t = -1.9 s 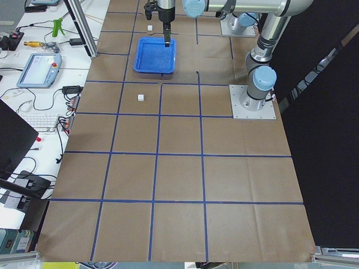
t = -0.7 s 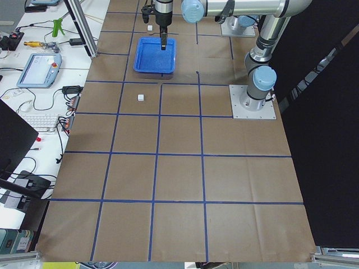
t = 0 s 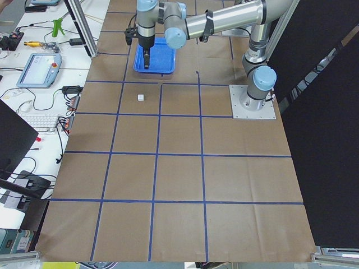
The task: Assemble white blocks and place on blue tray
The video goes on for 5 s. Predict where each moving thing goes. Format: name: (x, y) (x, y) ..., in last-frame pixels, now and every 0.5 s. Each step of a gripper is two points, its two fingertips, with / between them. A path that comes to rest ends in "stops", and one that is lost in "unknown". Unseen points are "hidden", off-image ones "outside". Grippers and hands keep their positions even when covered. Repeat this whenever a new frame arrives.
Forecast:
white block: (141, 98) (141, 98) (141, 98) (141, 96) (140, 91) (139, 87) (140, 77) (144, 66) (151, 59) (155, 58) (157, 58)
robot's left gripper: (146, 69)/(146, 57) (136, 87)/(137, 76) (139, 99)/(140, 88) (140, 101)/(141, 91) (139, 99)/(140, 94) (137, 92)/(139, 88) (136, 80)/(140, 78) (142, 66)/(147, 66) (150, 58)/(155, 59) (154, 59)/(158, 60) (156, 58)/(160, 59)
robot's right gripper: outside outside outside outside outside outside outside (159, 3)/(147, 4) (160, 14)/(148, 13) (158, 20)/(147, 18) (158, 24)/(147, 23)

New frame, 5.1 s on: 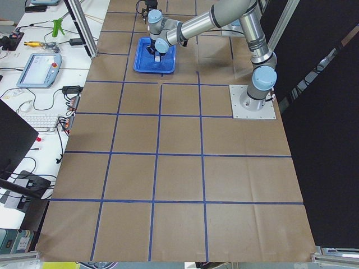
white block: hidden (150, 28) (150, 28) (150, 27) (149, 25) (147, 22) (148, 28) (151, 36) (154, 43) (156, 47) (157, 51)
robot's left gripper: (156, 58)/(161, 59) (155, 56)/(164, 56) (155, 48)/(168, 48) (157, 49)/(171, 46) (159, 47)/(171, 40) (161, 46)/(170, 36) (165, 44)/(170, 34) (169, 44)/(170, 33) stops
robot's right gripper: (158, 25)/(147, 24) (159, 26)/(148, 25) (158, 27)/(149, 27) (156, 28)/(150, 28) (153, 26)/(148, 26) (150, 23)/(145, 22) (151, 26)/(146, 26) (156, 39)/(151, 39) (161, 49)/(156, 48) (162, 52)/(157, 52) (162, 53)/(157, 52)

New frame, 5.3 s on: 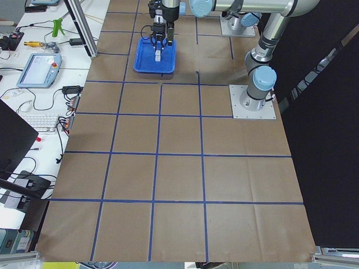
robot's right gripper: (162, 53)/(157, 53) (162, 55)/(157, 54) (162, 55)/(157, 54) (162, 55)/(157, 54) (163, 55)/(157, 54) (164, 53)/(155, 52) (166, 42)/(154, 40) (166, 24)/(157, 20) (170, 7)/outside outside outside

